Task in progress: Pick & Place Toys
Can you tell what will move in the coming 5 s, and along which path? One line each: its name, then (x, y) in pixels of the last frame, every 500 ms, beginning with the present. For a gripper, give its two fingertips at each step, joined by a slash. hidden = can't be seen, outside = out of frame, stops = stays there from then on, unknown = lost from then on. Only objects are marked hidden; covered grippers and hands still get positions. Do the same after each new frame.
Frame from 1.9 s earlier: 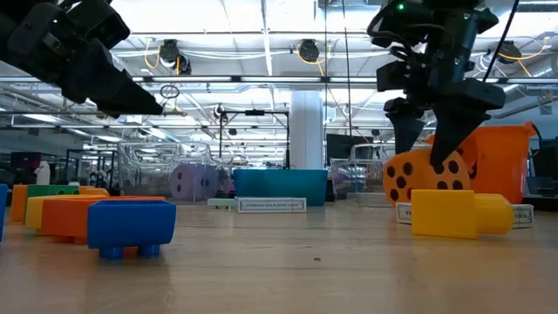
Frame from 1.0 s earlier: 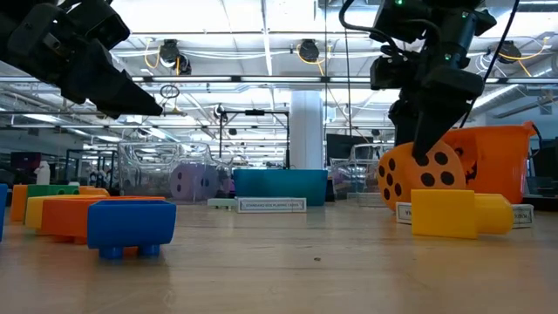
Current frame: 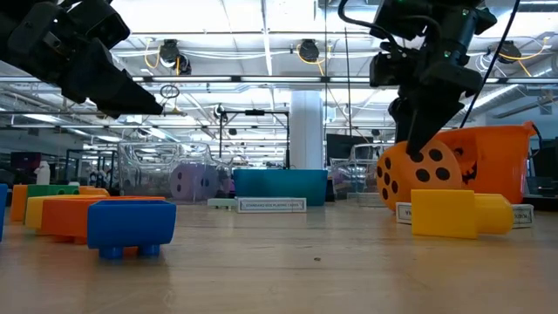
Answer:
orange foam die: (419, 177) (416, 175) (415, 170) (418, 170) (420, 176) (420, 183) (420, 184) (419, 184) (412, 181) stops
robot's right gripper: (411, 157)/(401, 160) (407, 157)/(402, 159) (396, 135)/(394, 137) (395, 135)/(395, 135) (392, 133)/(392, 133) (399, 129)/(394, 134) (421, 144)/(411, 146) (425, 156)/(413, 156) (412, 125)/(394, 141) (376, 93)/(357, 109) (374, 90)/(353, 105)

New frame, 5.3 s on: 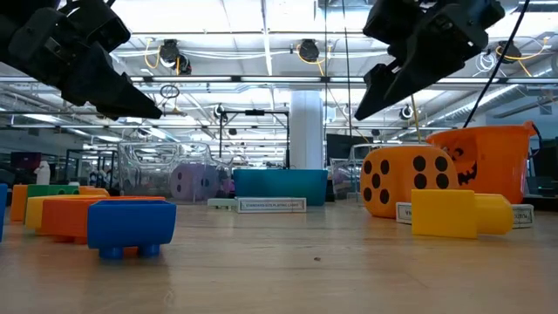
orange foam die: (409, 181) (409, 181) (411, 181) (412, 181) (411, 180) (402, 179) (397, 178) (395, 176) (393, 176) (394, 178) (398, 181)
robot's right gripper: (382, 101)/(357, 117) (401, 139)/(369, 146) (415, 154)/(382, 158) (406, 150)/(386, 160) (409, 152)/(385, 160) (395, 148)/(377, 153) (386, 147)/(373, 150) (385, 146)/(372, 150) (388, 145)/(368, 151) (397, 128)/(370, 143) (395, 115)/(369, 133)

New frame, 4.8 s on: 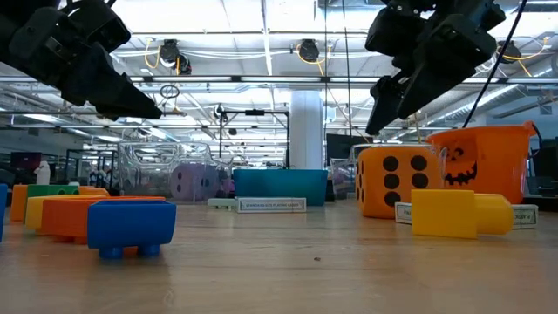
orange foam die: (398, 181) (398, 181) (398, 181) (398, 181) (399, 181) (400, 181) (400, 181) (402, 180) (415, 181) (414, 180) (410, 179)
white playing card box: (466, 215) (466, 215) (466, 215) (466, 215) (466, 215) (466, 215) (466, 215) (470, 216) (484, 218) stops
robot's right gripper: (394, 115)/(368, 132) (376, 100)/(353, 120) (358, 80)/(344, 110) (374, 122)/(364, 130) (377, 139)/(369, 142) (385, 148)/(379, 151) (398, 164)/(386, 167) (398, 161)/(387, 169) (421, 173)/(412, 184) (425, 177)/(414, 185) (411, 161)/(399, 173)

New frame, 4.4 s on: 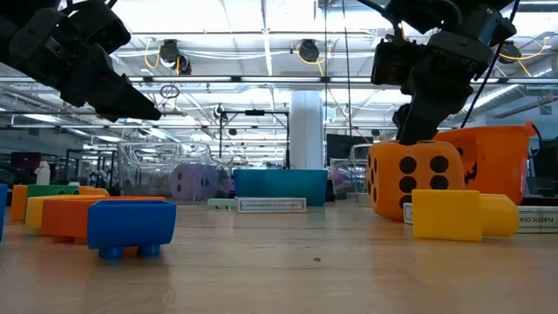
orange foam die: (415, 181) (411, 180) (407, 179) (405, 178) (404, 179) (401, 183) (399, 183) (399, 183) (399, 183) (397, 181) (393, 180)
robot's right gripper: (425, 176)/(414, 185) (413, 168)/(403, 179) (393, 155)/(386, 158) (390, 153)/(384, 157) (394, 154)/(383, 157) (389, 126)/(379, 134) (394, 134)/(379, 135) (388, 133)/(372, 131) (392, 143)/(374, 144) (395, 163)/(377, 160) (394, 164)/(378, 162)

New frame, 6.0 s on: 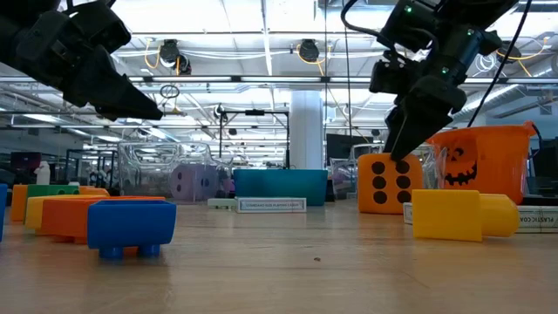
orange foam die: (391, 183) (391, 183) (391, 183) (389, 183) (359, 151) (309, 99) (280, 64) (265, 41) (263, 35) (264, 31) (265, 26)
robot's left gripper: (163, 114)/(157, 106) (163, 114)/(157, 106) (163, 114)/(157, 106) (163, 114)/(157, 106) (163, 114)/(157, 106) (173, 89)/(166, 83) (200, 30)/(196, 35) (208, 31)/(206, 45) (214, 37)/(216, 47) (215, 40)/(217, 54) (216, 20)/(220, 41)
robot's right gripper: (390, 160)/(383, 164) (389, 160)/(384, 164) (389, 161)/(385, 165) (389, 162)/(385, 165) (370, 150)/(366, 153) (314, 76)/(314, 90) (287, 38)/(290, 63) (282, 18)/(280, 48) (283, 13)/(280, 43) (284, 10)/(281, 40) (285, 7)/(281, 38)

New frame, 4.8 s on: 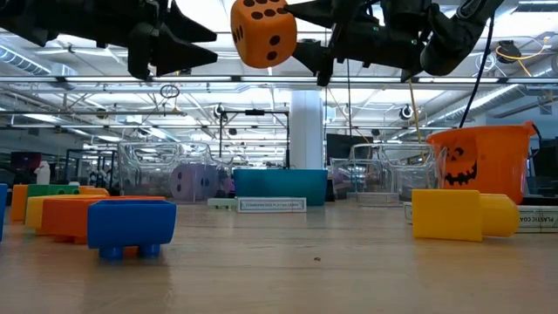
orange foam die: (264, 31) (266, 20) (267, 9) (269, 1) stops
robot's left gripper: (217, 34)/(218, 55) (214, 11)/(222, 29) (218, 0)/(225, 20) outside/(245, 15) outside/(260, 10) outside/(261, 7) outside/(261, 2) outside/(261, 14) outside/(261, 13) (249, 3)/(263, 17) (261, 7)/(270, 17)
robot's right gripper: (285, 9)/(281, 40) outside/(283, 26) outside/(285, 16) outside/(285, 10) outside/(286, 9) outside/(285, 9) outside/(284, 10) outside/(283, 12) outside/(283, 13) outside/(283, 12) outside/(285, 9)

